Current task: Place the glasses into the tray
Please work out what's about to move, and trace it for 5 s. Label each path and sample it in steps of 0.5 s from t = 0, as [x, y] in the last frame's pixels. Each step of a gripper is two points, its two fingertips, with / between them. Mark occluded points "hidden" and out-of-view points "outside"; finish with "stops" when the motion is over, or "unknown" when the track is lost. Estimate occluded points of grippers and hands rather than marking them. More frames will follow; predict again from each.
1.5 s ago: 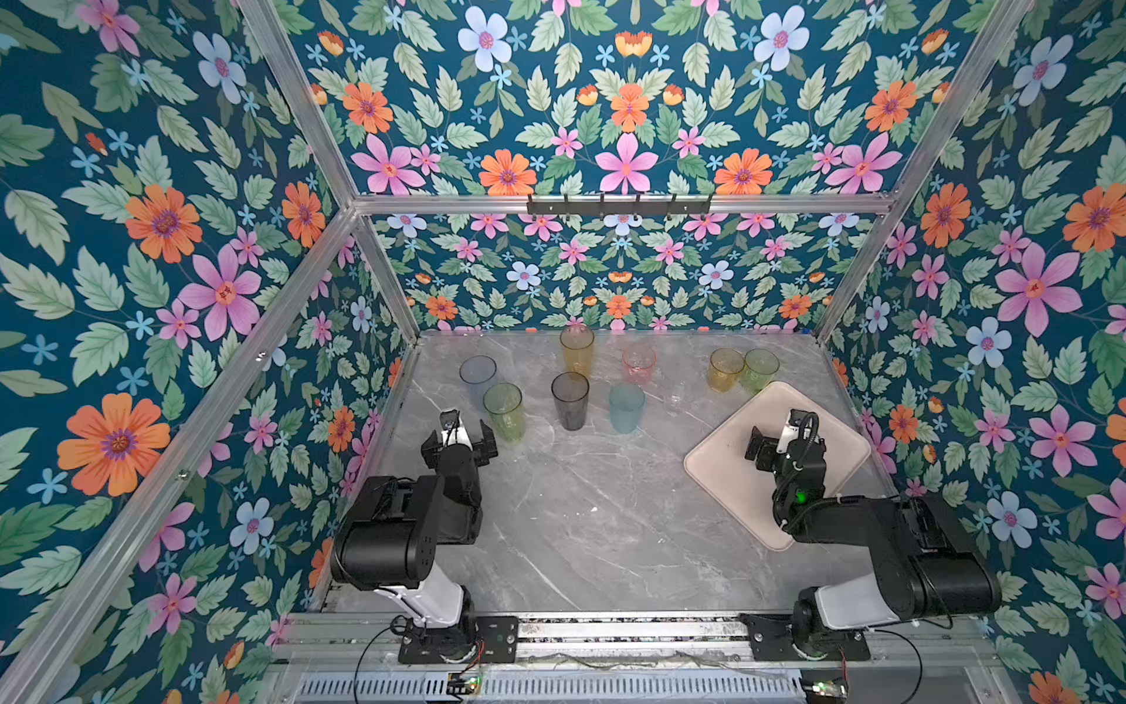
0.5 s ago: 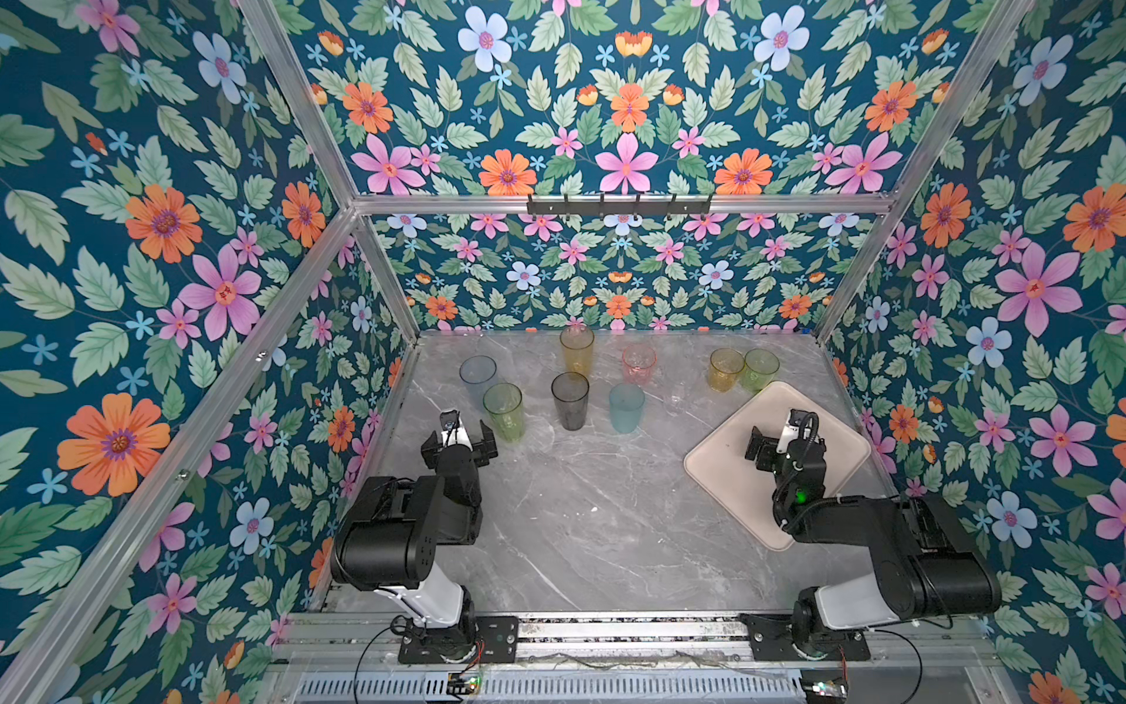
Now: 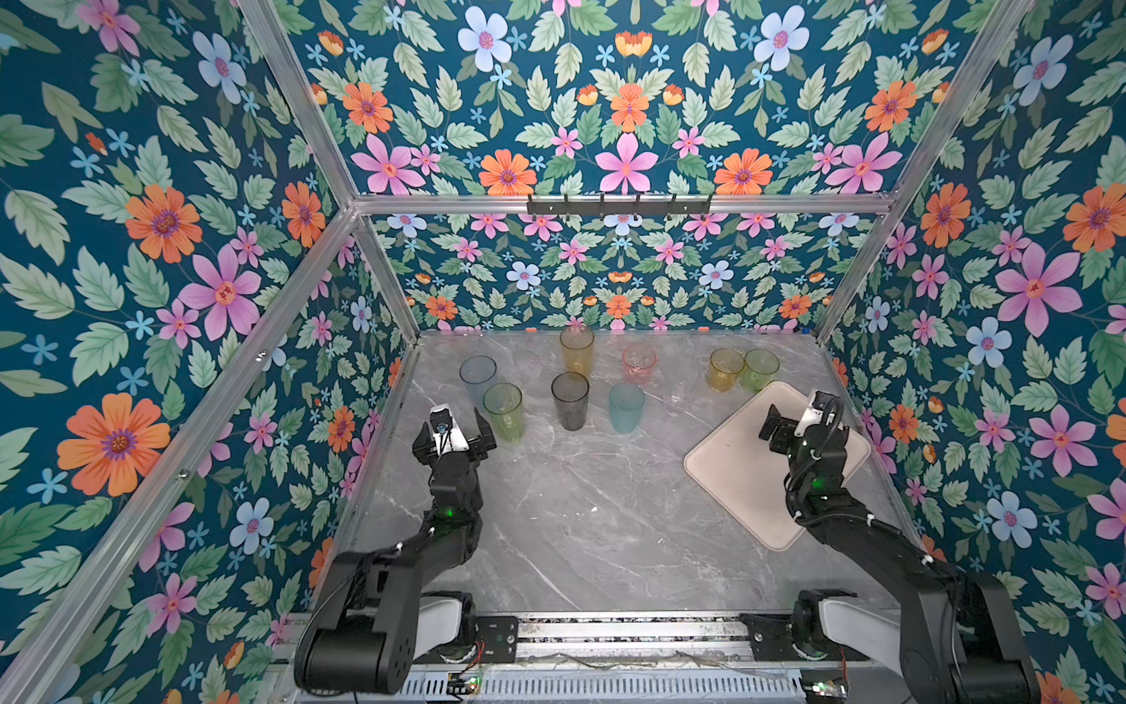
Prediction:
beige tray: [778, 463] [778, 463] [778, 463] [778, 463] [778, 463] [776, 463] [766, 466] [751, 473] [709, 484] [688, 486] [690, 486]
left gripper: [424, 422]/[477, 412] [469, 431]/[506, 417] [514, 440]/[535, 421] [560, 449]/[565, 426] [568, 449]/[574, 422] [574, 451]/[579, 426] [572, 451]/[577, 425] [568, 452]/[574, 424] [563, 459]/[566, 431] [560, 461]/[561, 433] [553, 460]/[555, 432]
right gripper: [772, 407]/[834, 401] [754, 436]/[798, 424] [735, 466]/[761, 447] [716, 496]/[725, 470] [714, 509]/[725, 482] [709, 517]/[718, 491] [692, 524]/[701, 495] [660, 526]/[667, 496] [593, 523]/[596, 493] [554, 512]/[560, 482] [543, 512]/[549, 480]

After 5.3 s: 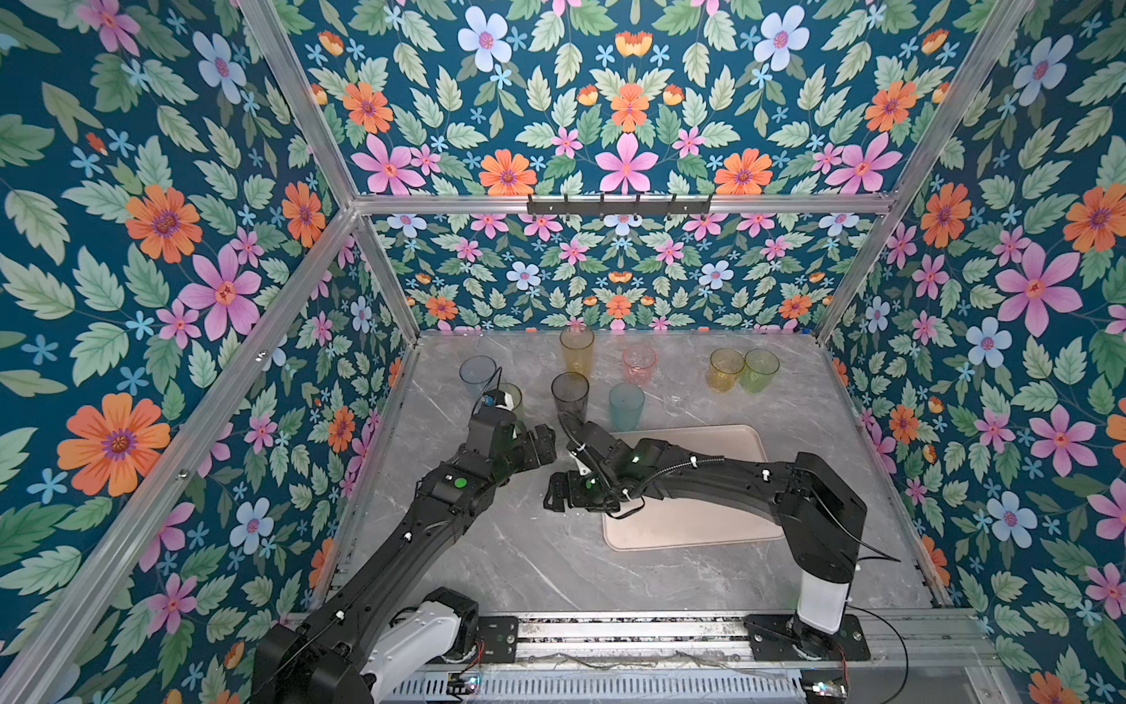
beige tray: [690, 486] [690, 486] [691, 487] [691, 488] [686, 489] [677, 493] [665, 500] [652, 506] stops
left gripper: [552, 459]/[552, 431] [571, 474]/[572, 448] [589, 489]/[592, 465] [607, 503]/[612, 482] [604, 506]/[610, 486] [595, 510]/[600, 491] [581, 514]/[586, 498] [567, 519]/[572, 504] [550, 491]/[553, 474] [530, 443]/[528, 420] [497, 404]/[490, 382]
right gripper: [544, 509]/[551, 477] [575, 495]/[583, 465] [606, 482]/[615, 453] [637, 468]/[647, 442] [637, 468]/[647, 442] [637, 469]/[648, 442] [638, 469]/[648, 443] [638, 470]/[649, 443] [639, 466]/[649, 439] [639, 459]/[649, 433] [647, 458]/[650, 432]

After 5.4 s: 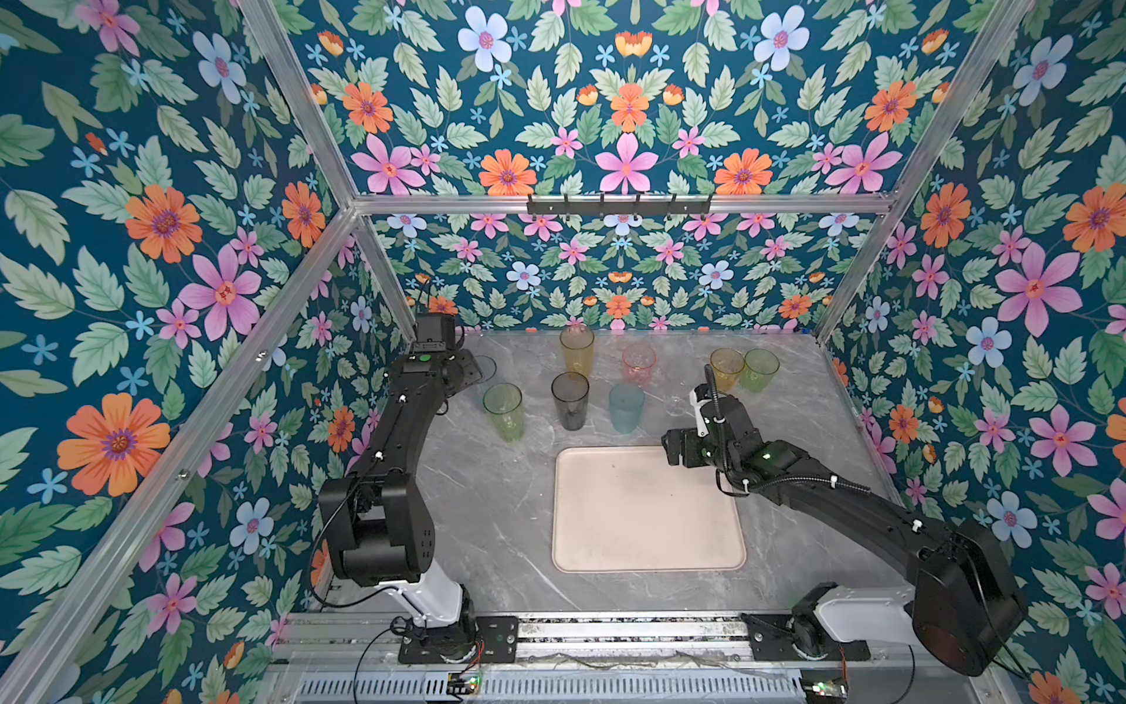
pale blue glass: [479, 382] [479, 382] [479, 382] [480, 381] [481, 380] [482, 379] [479, 373] [473, 357] [484, 342] [528, 357] [561, 385]
left gripper: [479, 380]/[472, 359] [482, 375]/[472, 357] [480, 378]/[472, 361] [480, 375]/[473, 361] [480, 372]/[474, 361] [480, 371]/[475, 361] [477, 365]/[472, 355] [472, 351]/[466, 340] [484, 339]/[479, 327] [525, 355]/[521, 341] [556, 383]/[554, 369]

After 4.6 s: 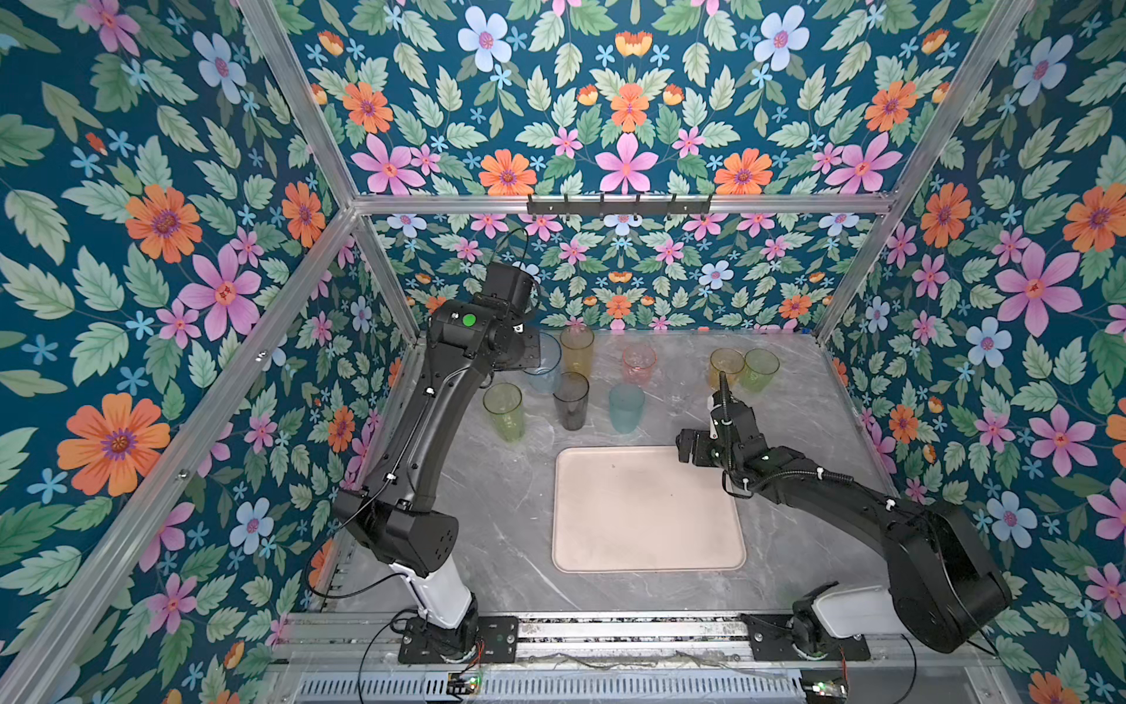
pale blue glass: [540, 363] [567, 392] [576, 419] [581, 441] [584, 451] stops
left gripper: [537, 361]/[533, 347] [562, 391]/[560, 377] [571, 417]/[570, 404] [577, 436]/[577, 424] [580, 444]/[581, 432] [580, 446]/[584, 434] [578, 445]/[586, 433] [572, 432]/[586, 422] [539, 398]/[553, 385] [494, 398]/[507, 384] [492, 406]/[504, 393]

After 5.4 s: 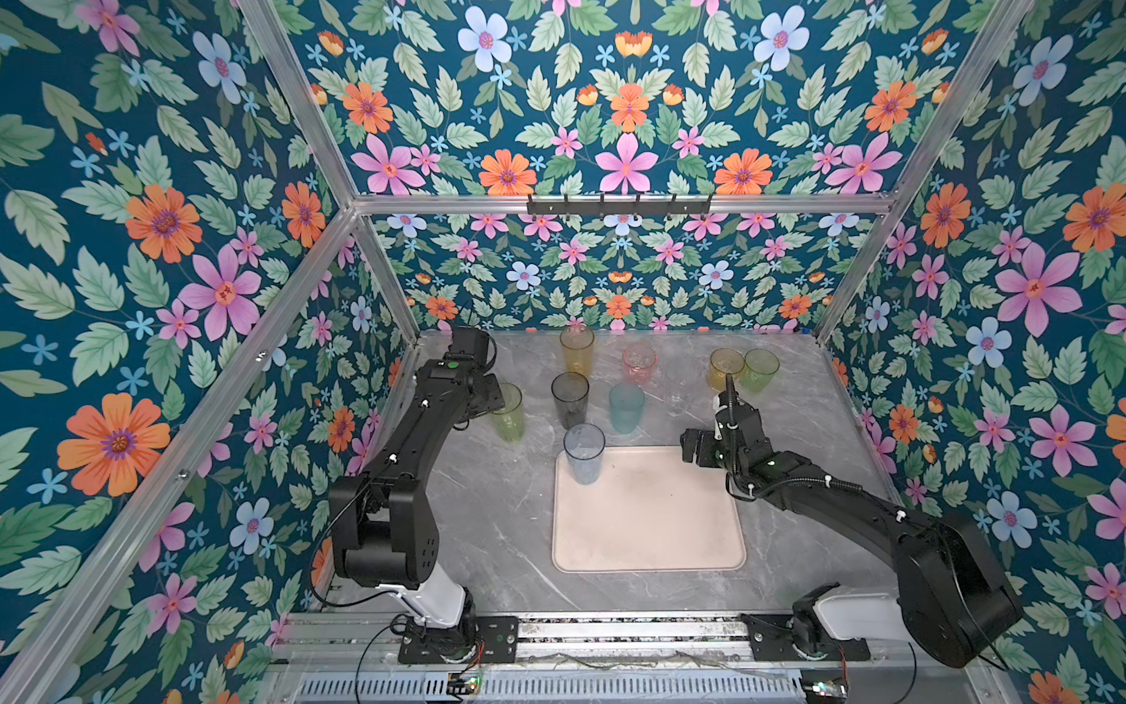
tall green glass: [505, 410] [505, 410] [505, 410] [505, 410] [503, 411] [504, 415] [512, 429] [525, 453] [537, 473] [552, 484] [568, 489]
left gripper: [491, 412]/[501, 400] [493, 413]/[503, 401] [495, 410]/[503, 400] [496, 408]/[501, 399] [494, 408]/[499, 398] [495, 412]/[500, 401] [504, 428]/[510, 416] [518, 451]/[523, 439] [529, 470]/[534, 457] [544, 482]/[549, 470] [560, 490]/[565, 477]

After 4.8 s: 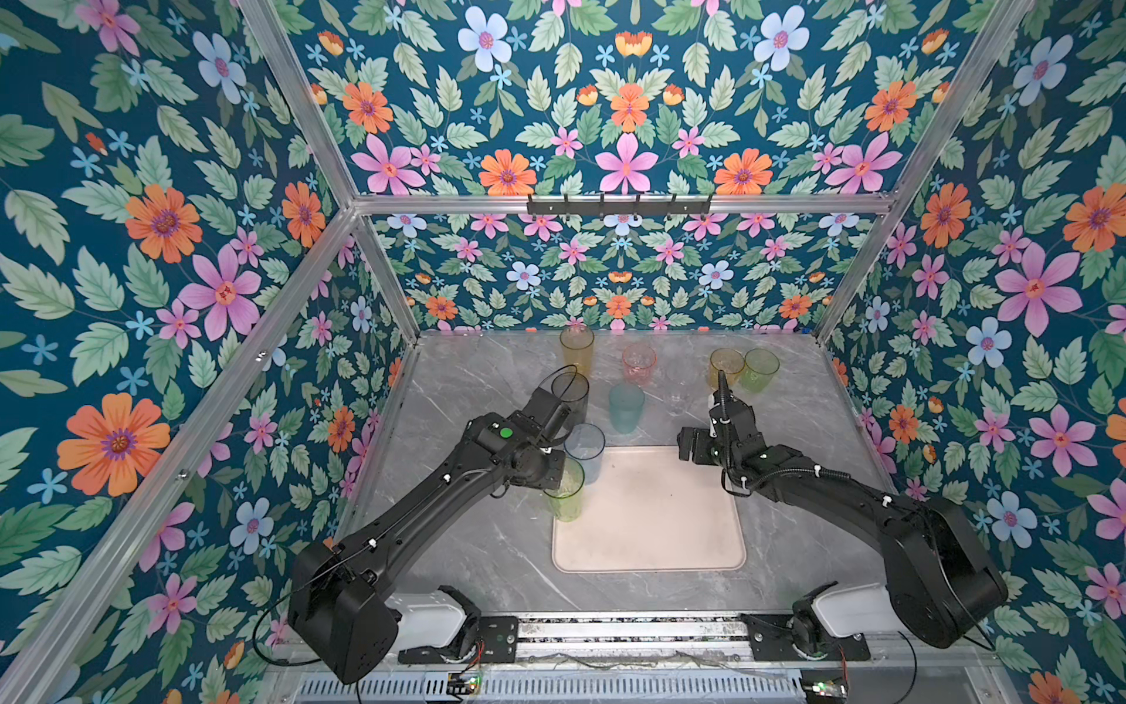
left gripper: [554, 488]/[560, 475] [568, 493]/[574, 480] [574, 491]/[579, 479] [577, 491]/[582, 479] [577, 489]/[582, 479] [577, 489]/[582, 479] [577, 490]/[583, 479] [576, 491]/[586, 479] [569, 473]/[583, 465] [547, 421]/[561, 412] [543, 394]/[557, 383]

